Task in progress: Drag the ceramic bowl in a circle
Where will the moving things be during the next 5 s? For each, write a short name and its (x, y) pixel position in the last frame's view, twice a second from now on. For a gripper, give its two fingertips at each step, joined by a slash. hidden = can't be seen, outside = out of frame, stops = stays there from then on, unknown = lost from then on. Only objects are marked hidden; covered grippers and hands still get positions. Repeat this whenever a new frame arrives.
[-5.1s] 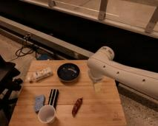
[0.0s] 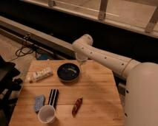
dark ceramic bowl: (68, 73) (70, 72) (72, 71) (74, 70) (76, 69) (78, 69) (80, 68) (81, 68) (81, 68) (87, 67) (97, 67)
robot's right gripper: (83, 73)/(78, 60) (82, 78)/(76, 65) (80, 83)/(74, 71) (78, 81)/(74, 73) (77, 77)/(76, 74) (82, 75)/(82, 74) (86, 75)/(86, 73) (85, 75)/(84, 74) (85, 76)/(83, 73) (90, 72)/(90, 71) (98, 74)/(98, 73)

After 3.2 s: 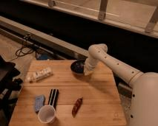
dark ceramic bowl: (81, 67) (80, 68) (81, 68) (91, 67) (95, 67) (91, 68) (87, 68) (84, 69) (80, 70) (78, 70) (82, 68)
robot's right gripper: (85, 75)/(85, 74) (85, 76)/(83, 73) (86, 74)/(85, 73) (94, 71)/(94, 71) (99, 77)/(99, 77) (95, 83)/(95, 82) (82, 82)/(81, 80) (82, 79)/(81, 76) (84, 75)/(83, 73) (84, 74)/(83, 72) (85, 73)/(84, 71)

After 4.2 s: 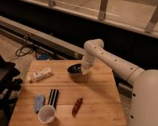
dark ceramic bowl: (78, 70) (79, 69) (84, 67) (87, 70) (90, 74) (93, 77) (89, 77) (84, 77) (79, 77) stops
robot's right gripper: (84, 75)/(83, 73) (84, 74)/(83, 72) (89, 72)/(88, 70) (98, 73)/(98, 71) (103, 83)/(103, 81) (97, 86)/(97, 83) (88, 88)/(87, 86) (83, 89)/(81, 85) (84, 89)/(80, 79) (79, 82)/(77, 78) (78, 80)/(77, 79)

